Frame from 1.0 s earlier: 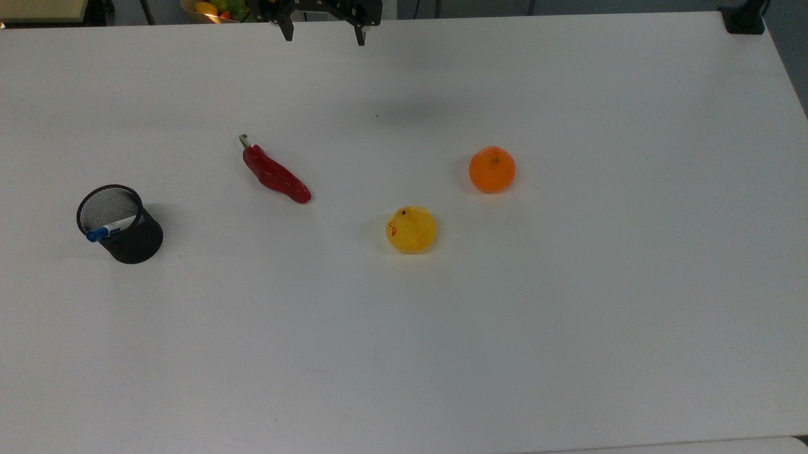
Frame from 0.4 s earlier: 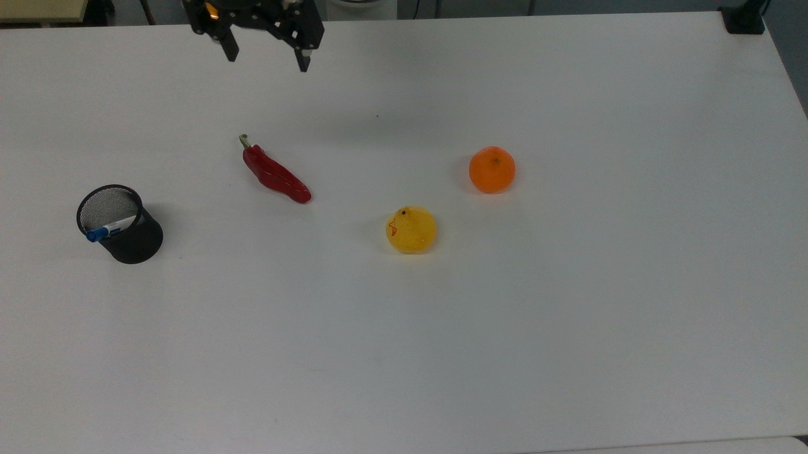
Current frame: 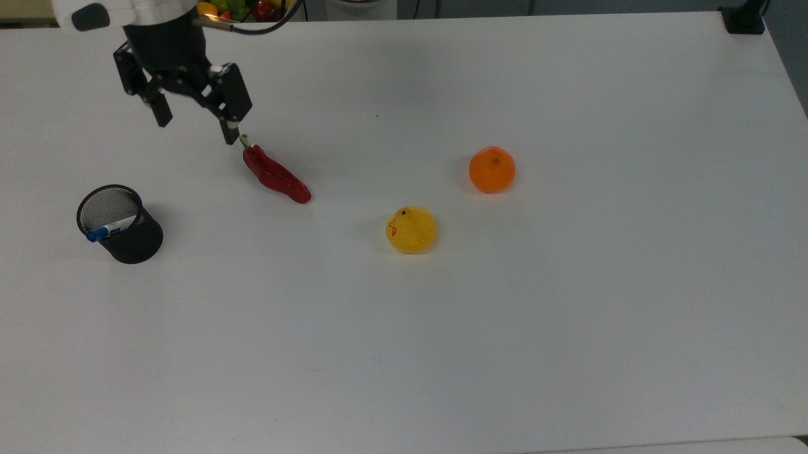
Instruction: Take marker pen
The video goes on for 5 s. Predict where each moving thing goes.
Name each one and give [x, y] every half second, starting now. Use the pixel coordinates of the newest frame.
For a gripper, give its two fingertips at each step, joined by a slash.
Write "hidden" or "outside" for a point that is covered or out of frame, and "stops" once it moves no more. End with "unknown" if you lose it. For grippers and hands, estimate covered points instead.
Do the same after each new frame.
blue and white marker pen: [119, 226] [119, 226] [119, 226] [119, 226] [119, 226] [118, 226] [115, 227] [94, 218] [79, 217] [109, 198] [190, 176]
gripper: [169, 122]/[230, 138] [106, 168]/[163, 190] [75, 187]/[133, 211] [69, 202]/[118, 217] [62, 212]/[113, 228] [74, 232]/[113, 243] [84, 240]/[96, 243] [52, 230]/[64, 234] [29, 217]/[40, 223] [45, 200]/[55, 205] [142, 187]/[152, 191]

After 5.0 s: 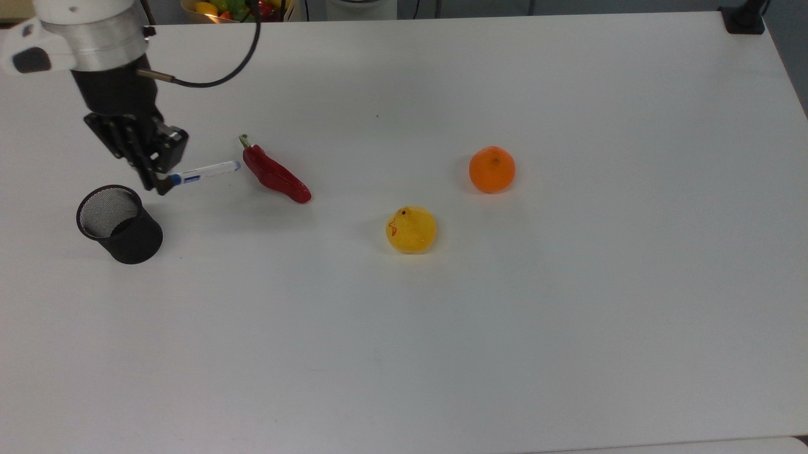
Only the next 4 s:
blue and white marker pen: [198, 174] [268, 160] [311, 153] [333, 140] hidden hidden [431, 145] [425, 144] [424, 144]
gripper: [151, 187]/[161, 191] [233, 182]/[244, 185] [281, 182]/[291, 184] [333, 166]/[344, 167] [396, 152]/[407, 152] [426, 152]/[438, 151] [438, 155]/[458, 155] [421, 153]/[465, 153] [366, 110]/[428, 114]

